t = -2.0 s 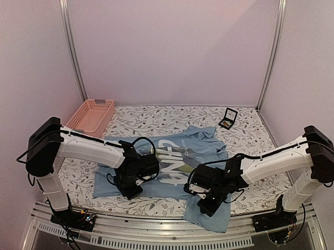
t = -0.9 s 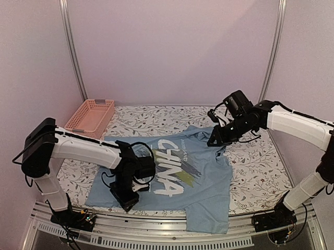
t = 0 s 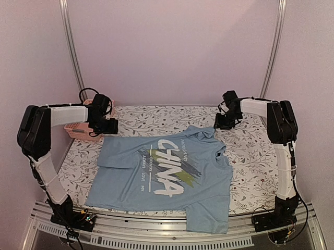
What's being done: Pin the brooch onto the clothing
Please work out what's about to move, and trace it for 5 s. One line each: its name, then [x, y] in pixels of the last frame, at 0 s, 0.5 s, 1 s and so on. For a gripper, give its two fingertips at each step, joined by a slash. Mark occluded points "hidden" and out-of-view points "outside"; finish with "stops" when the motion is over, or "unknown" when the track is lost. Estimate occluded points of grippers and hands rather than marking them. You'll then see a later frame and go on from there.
blue printed T-shirt: [164, 174] [164, 174] [164, 173] [165, 167] [165, 164] [165, 167] stops
robot's left gripper: [106, 131]/[119, 131] [105, 138]/[117, 137] [114, 135]/[114, 135] [117, 124]/[117, 124] [120, 120]/[120, 120] [121, 115]/[130, 115] [168, 112]/[174, 115] [177, 123]/[181, 129] [175, 134]/[178, 140] [181, 113]/[188, 118] [177, 125]/[185, 129]
robot's right gripper: [214, 127]/[220, 128] [208, 126]/[213, 128] [208, 126]/[208, 126] [206, 102]/[206, 102] [205, 94]/[205, 94] [209, 104]/[216, 103] [210, 134]/[210, 134] [218, 143]/[218, 143] [222, 151]/[222, 151] [211, 119]/[214, 119] [199, 116]/[202, 116]

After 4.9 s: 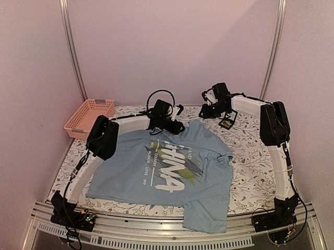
blue printed T-shirt: [165, 169] [165, 169] [165, 169] [164, 169] [164, 169] [164, 168] [165, 166] [165, 166] [165, 166] [167, 165] [172, 160]
robot's left gripper: [177, 125]/[184, 129] [182, 129]/[187, 131] [178, 128]/[178, 128] [171, 118]/[174, 118] [159, 117]/[166, 119] [127, 123]/[134, 122] [125, 128]/[133, 127] [123, 125]/[131, 124] [121, 126]/[129, 124] [119, 130]/[128, 129] [122, 128]/[130, 127]
robot's right gripper: [200, 116]/[203, 116] [199, 124]/[202, 124] [200, 126]/[202, 126] [198, 126]/[201, 126] [202, 118]/[204, 118] [195, 124]/[195, 124] [202, 116]/[202, 116] [212, 106]/[212, 106] [206, 105]/[206, 105] [214, 132]/[214, 132] [216, 122]/[216, 122]

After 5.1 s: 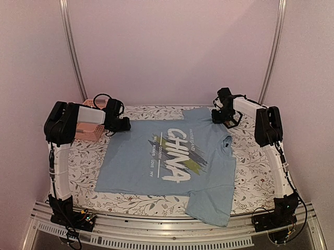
robot's left gripper: [121, 128]/[130, 127] [117, 113]/[126, 112] [114, 159]/[124, 158] [110, 168]/[119, 167] [112, 134]/[123, 134] [123, 137]/[134, 138] [125, 136]/[135, 138] [125, 136]/[136, 138] [125, 138]/[135, 140] stops
robot's right gripper: [216, 122]/[216, 122] [214, 115]/[215, 115] [218, 169]/[218, 169] [224, 174]/[224, 174] [224, 116]/[232, 117] [222, 116]/[231, 115] [223, 121]/[232, 120] [223, 122]/[231, 121] [224, 122]/[232, 121] [224, 124]/[231, 123] [224, 124]/[230, 123]

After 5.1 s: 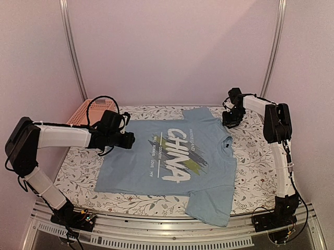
round brooch: [230, 123] [230, 123] [226, 121] [211, 120] [191, 134] [182, 145] [180, 148] [179, 149] [179, 148] [180, 140] [180, 137]
robot's left gripper: [124, 138]/[135, 140] [123, 137]/[134, 139] [123, 136]/[134, 138] [148, 120]/[156, 132] [171, 126]/[167, 147] [178, 145]/[173, 159] [180, 142]/[177, 152] [180, 145]/[178, 152] [180, 149]/[180, 150] [179, 142]/[179, 143] [176, 140]/[176, 140]
robot's right gripper: [224, 124]/[230, 123] [225, 124]/[231, 123] [226, 122]/[232, 121] [214, 118]/[220, 116] [191, 137]/[193, 131] [183, 152]/[184, 146] [181, 155]/[182, 149] [180, 154]/[181, 148] [180, 154]/[181, 148] [190, 136]/[191, 120] [188, 134]/[188, 127]

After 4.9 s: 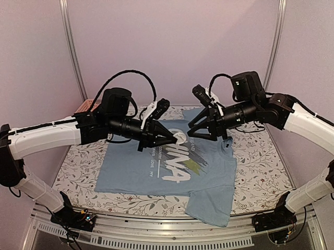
round brooch: [180, 137] [179, 138] [179, 138] [177, 128] [176, 119] [176, 119] [176, 120] [176, 121] [177, 121] [176, 121] [176, 125]
robot's left gripper: [176, 140]/[176, 140] [177, 139]/[177, 139] [176, 140]/[176, 141] [171, 134]/[172, 143] [174, 120]/[175, 124] [174, 123]/[174, 123] [175, 125]/[175, 126] [175, 127]/[175, 127] [176, 126]/[176, 126] [173, 125]/[173, 126] [174, 129]/[174, 130]
robot's right gripper: [189, 134]/[189, 126] [185, 137]/[185, 133] [184, 138]/[184, 138] [183, 130]/[183, 129] [181, 118]/[181, 118] [182, 125]/[181, 120] [179, 126]/[179, 122] [179, 125]/[179, 124] [177, 128]/[177, 125] [187, 137]/[188, 127] [185, 125]/[185, 120]

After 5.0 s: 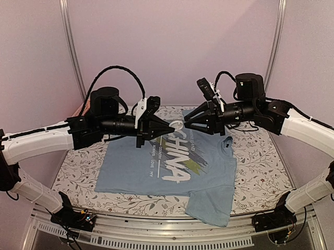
round brooch: [176, 126] [178, 126] [178, 125] [179, 125] [183, 126] [205, 136] [213, 152] [215, 157] [215, 157] [220, 154] [220, 153]
robot's left gripper: [174, 129]/[174, 130] [176, 130]/[176, 130] [177, 129]/[177, 130] [177, 129]/[177, 129] [177, 125]/[177, 130] [180, 141]/[185, 151] [173, 159]/[178, 168] [167, 165]/[171, 173] [176, 162]/[179, 173] [206, 162]/[208, 175] [206, 167]/[206, 168]
robot's right gripper: [185, 125]/[185, 120] [184, 124]/[184, 121] [184, 124]/[184, 123] [184, 125]/[184, 123] [184, 124]/[184, 124] [210, 138]/[210, 138] [215, 152]/[216, 152] [218, 158]/[218, 158] [217, 156]/[217, 156] [223, 155]/[223, 155] [223, 154]/[223, 154]

